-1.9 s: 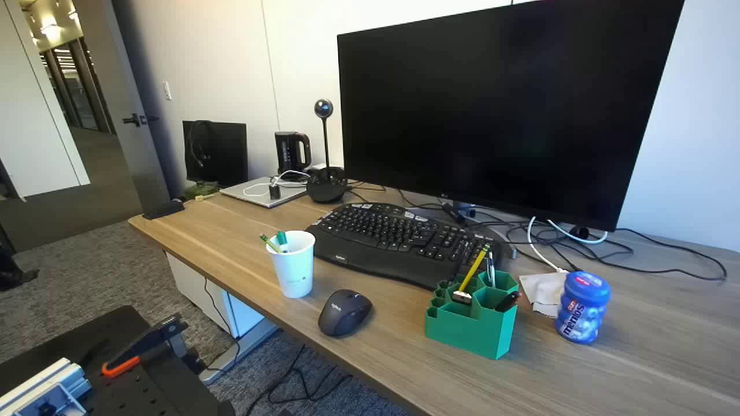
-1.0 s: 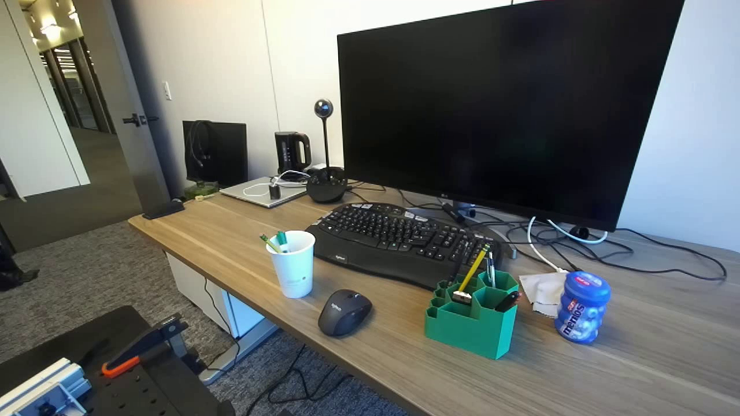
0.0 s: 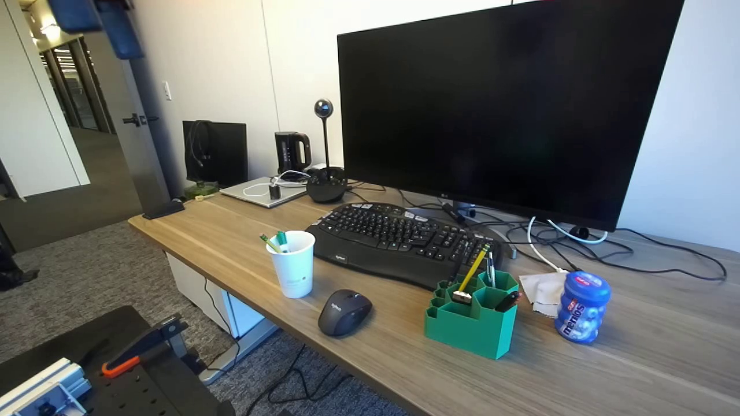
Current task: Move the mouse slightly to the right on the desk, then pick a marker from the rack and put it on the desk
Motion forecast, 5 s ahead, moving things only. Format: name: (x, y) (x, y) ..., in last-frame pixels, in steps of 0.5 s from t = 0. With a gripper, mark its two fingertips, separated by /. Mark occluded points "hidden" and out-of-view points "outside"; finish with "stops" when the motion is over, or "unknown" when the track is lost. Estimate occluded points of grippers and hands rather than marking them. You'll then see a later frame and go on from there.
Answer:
gripper: (80, 29)/(126, 54) (99, 80)/(150, 89) (31, 56)/(70, 53) outside outside (94, 17)/(23, 38) (102, 32)/(76, 53) (93, 36)/(85, 58) (94, 48)/(87, 67) (138, 110)/(123, 126) (189, 161)/(152, 176)

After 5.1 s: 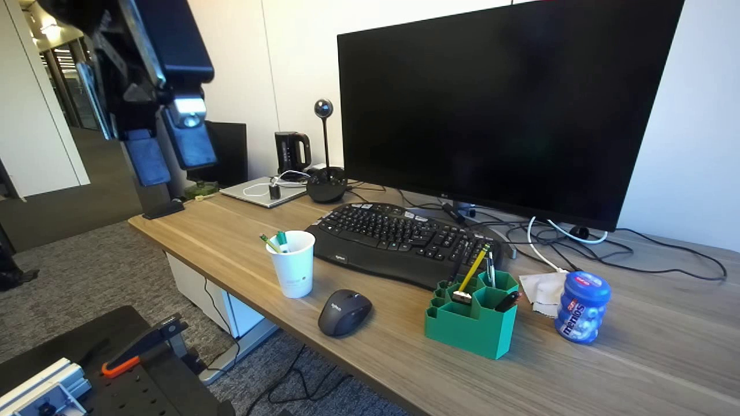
gripper: (198, 166)/(158, 182) (251, 224)/(207, 224) (273, 257)/(229, 234) (277, 229)/(216, 206) (274, 239)/(213, 214) (291, 255)/(233, 237) (311, 265)/(260, 251) (335, 292)/(288, 272) (340, 298)/(293, 275) (340, 298)/(292, 275) (346, 292)/(304, 267)

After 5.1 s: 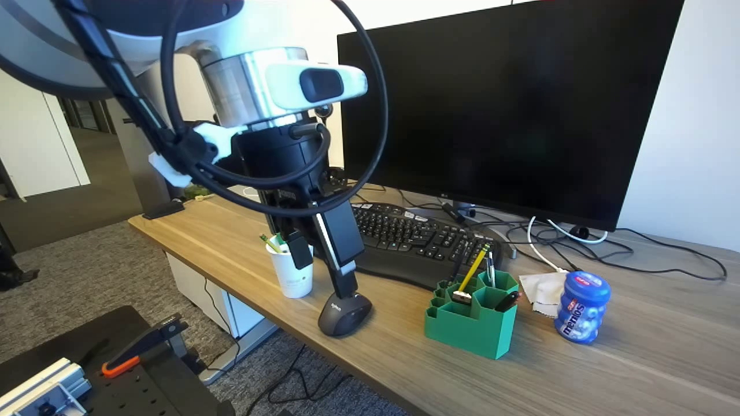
gripper: (346, 292)/(306, 267) (354, 306)/(321, 278) (353, 321)/(321, 294) (358, 311)/(329, 284) (358, 311)/(323, 286) (359, 312)/(322, 288) (360, 312)/(323, 289) (359, 326)/(323, 301) (355, 322)/(323, 298) (358, 321)/(328, 297) (360, 324)/(332, 298)

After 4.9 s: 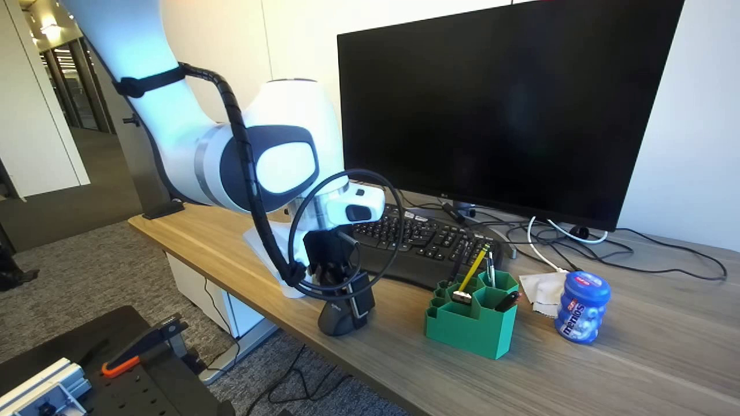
black computer mouse: (345, 312) (346, 310) (347, 310) (347, 310) (347, 310) (347, 310) (347, 310) (349, 310) (350, 311) (353, 314) (364, 327)
gripper: (359, 324)/(331, 298) (361, 321)/(334, 295) (354, 315)/(329, 290) (358, 314)/(332, 289) (364, 319)/(338, 294) (364, 325)/(339, 300) (365, 325)/(340, 300) (364, 323)/(343, 303) (364, 323)/(343, 303) (361, 321)/(340, 301) (379, 331)/(356, 312)

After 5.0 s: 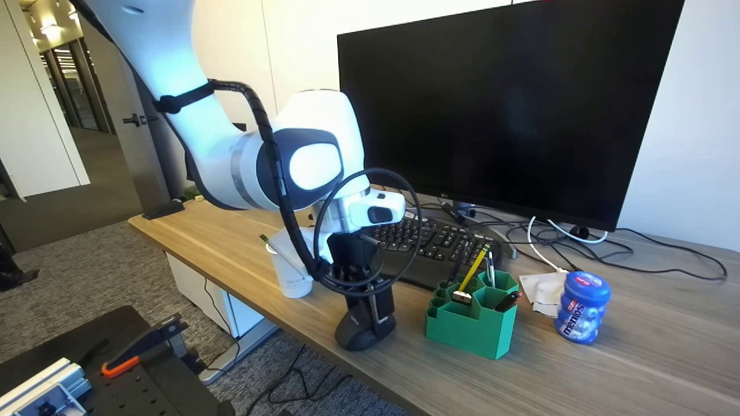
black computer mouse: (364, 327) (384, 343) stops
gripper: (379, 331)/(356, 312) (407, 340)/(379, 320) (411, 340)/(383, 320) (403, 325)/(376, 308) (392, 312)/(366, 296) (384, 304)/(359, 287) (378, 295)/(355, 279) (368, 282)/(347, 268) (356, 268)/(335, 255) (329, 249)/(310, 236) (336, 253)/(317, 240)

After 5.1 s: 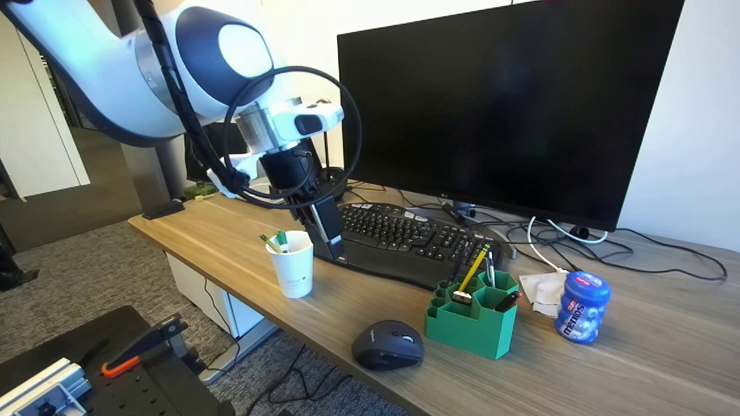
gripper: (338, 254)/(319, 241) (376, 259)/(356, 244) (432, 271)/(409, 252) (469, 279)/(445, 259) (486, 289)/(460, 268) (457, 278)/(432, 257) (472, 286)/(444, 262) (506, 293)/(473, 266) (506, 307)/(474, 279) (490, 300)/(457, 273) (494, 293)/(452, 267)

